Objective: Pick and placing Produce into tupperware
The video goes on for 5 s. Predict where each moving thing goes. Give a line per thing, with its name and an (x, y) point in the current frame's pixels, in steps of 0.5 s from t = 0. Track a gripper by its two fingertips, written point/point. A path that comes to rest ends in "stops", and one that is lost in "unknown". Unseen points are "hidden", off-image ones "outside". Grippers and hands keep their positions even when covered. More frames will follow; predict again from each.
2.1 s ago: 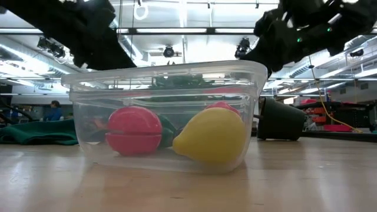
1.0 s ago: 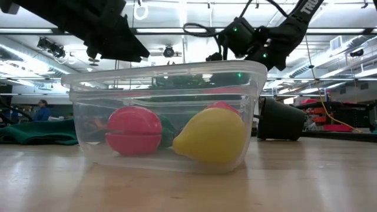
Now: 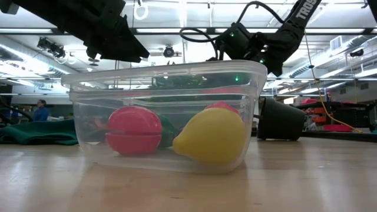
green toy bell pepper: hidden hidden hidden hidden hidden (206, 54) (197, 32) (181, 51) (175, 69) (178, 70) (181, 77)
robot's left gripper: (140, 59)/(148, 54) (140, 59)/(148, 55) (140, 59)/(148, 55) (141, 59)/(148, 55) (141, 59)/(148, 55) (141, 59)/(148, 55) (141, 59)/(148, 55) (140, 61)/(147, 56) (143, 62)/(144, 52) (123, 28)/(107, 11) (122, 28)/(108, 13)
robot's right gripper: (188, 118)/(196, 119) (185, 134)/(195, 133) (186, 133)/(193, 133) (186, 130)/(191, 130) (198, 98)/(201, 101) (205, 50)/(199, 67) (196, 21)/(189, 44) (174, 52)/(167, 71) (172, 59)/(164, 81) (176, 63)/(168, 83) (182, 70)/(173, 90)

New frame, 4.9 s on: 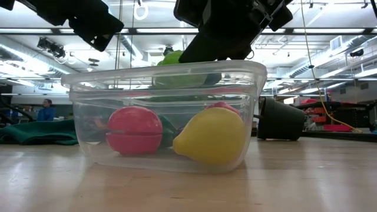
green toy bell pepper: (180, 74) (183, 88) (186, 101) (173, 115) (159, 130) stops
robot's left gripper: (122, 28)/(108, 12) (122, 28)/(108, 12) (122, 28)/(108, 12) (126, 30)/(114, 17) (129, 32)/(121, 23) (133, 33)/(126, 26) (136, 35)/(130, 28) stops
robot's right gripper: (180, 68)/(172, 88) (185, 80)/(178, 97) (189, 80)/(179, 100) (190, 74)/(180, 91) (216, 42)/(216, 43) (267, 47)/(267, 47) (291, 34)/(291, 34) (296, 40)/(296, 40) (296, 44)/(296, 44) (295, 49)/(295, 49) (290, 52)/(290, 52)

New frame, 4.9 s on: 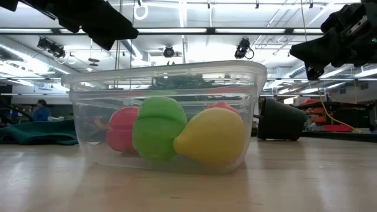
robot's left gripper: (137, 35)/(132, 28) (146, 27)/(143, 22) (127, 24)/(125, 22) (105, 14)/(104, 14) (117, 23)/(116, 22) (109, 15)/(109, 14) (95, 6)/(93, 5) (83, 3)/(82, 2) (85, 10)/(84, 9) (85, 27)/(84, 26) (93, 38)/(92, 37)
robot's right gripper: (290, 52)/(290, 52) (290, 62)/(290, 62) (290, 61)/(290, 61) (290, 63)/(290, 63) (289, 63)/(289, 63) (289, 64)/(289, 64) stops

